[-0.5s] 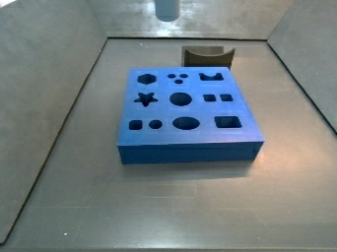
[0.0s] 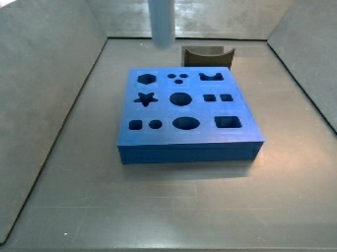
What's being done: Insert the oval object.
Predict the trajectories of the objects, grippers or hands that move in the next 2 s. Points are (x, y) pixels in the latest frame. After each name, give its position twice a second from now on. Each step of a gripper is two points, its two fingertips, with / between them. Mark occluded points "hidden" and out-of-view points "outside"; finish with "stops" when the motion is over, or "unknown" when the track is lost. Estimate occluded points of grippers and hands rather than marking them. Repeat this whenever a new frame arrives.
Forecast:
gray-blue oval peg: (162, 11) (155, 39) (162, 65) (162, 80) (184, 96)
robot gripper: outside (171, 36)/(146, 32) (175, 62)/(153, 54) (172, 80)/(157, 69) (192, 95)/(182, 82)

